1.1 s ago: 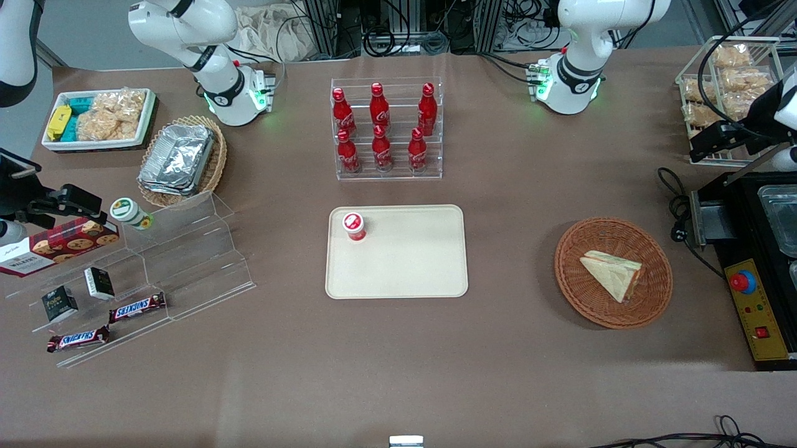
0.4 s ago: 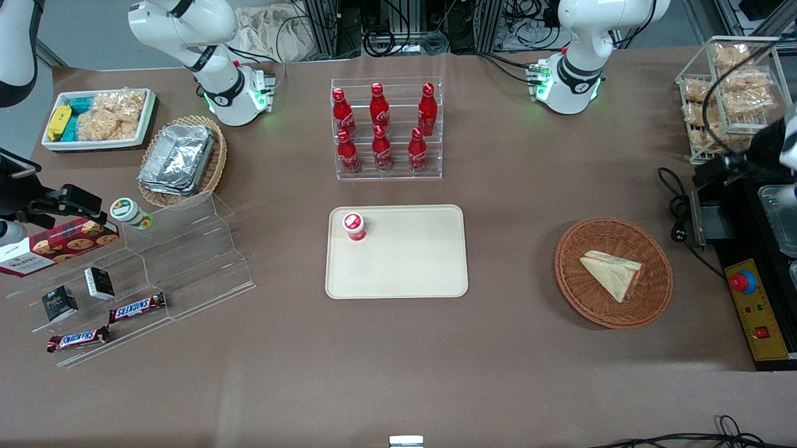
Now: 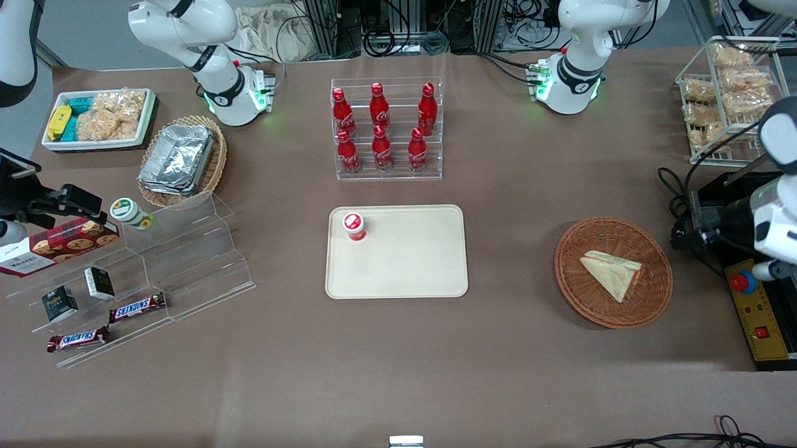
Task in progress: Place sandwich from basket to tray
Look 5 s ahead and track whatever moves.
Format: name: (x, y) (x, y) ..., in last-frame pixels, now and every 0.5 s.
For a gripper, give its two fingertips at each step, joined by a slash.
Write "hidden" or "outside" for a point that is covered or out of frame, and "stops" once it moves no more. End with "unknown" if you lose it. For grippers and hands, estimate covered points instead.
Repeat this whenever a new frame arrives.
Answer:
wrapped triangular sandwich: (611, 273) (611, 273) (611, 273) (610, 273) (621, 256) (645, 217) (583, 192) (518, 185) hidden hidden hidden
gripper: (679, 251)/(714, 237) (648, 282)/(673, 265) (630, 287)/(652, 269) (622, 288)/(639, 274) (630, 281)/(635, 278) (665, 232)/(671, 230) (587, 189)/(594, 187) (499, 205)/(505, 203) (455, 237)/(461, 236) (447, 252)/(452, 251) (436, 262)/(459, 253)

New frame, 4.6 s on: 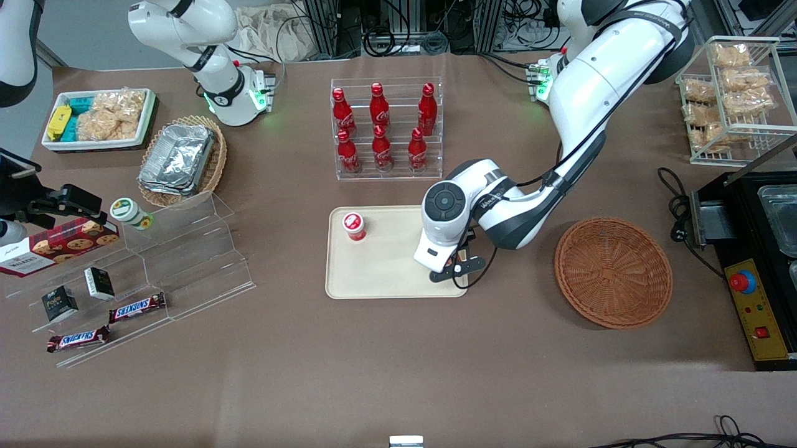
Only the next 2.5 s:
gripper: (445, 254)/(452, 252) (433, 265)/(462, 253) (485, 263)/(518, 238) (553, 262)/(588, 234) (617, 248)/(661, 229) (661, 232)/(710, 220)

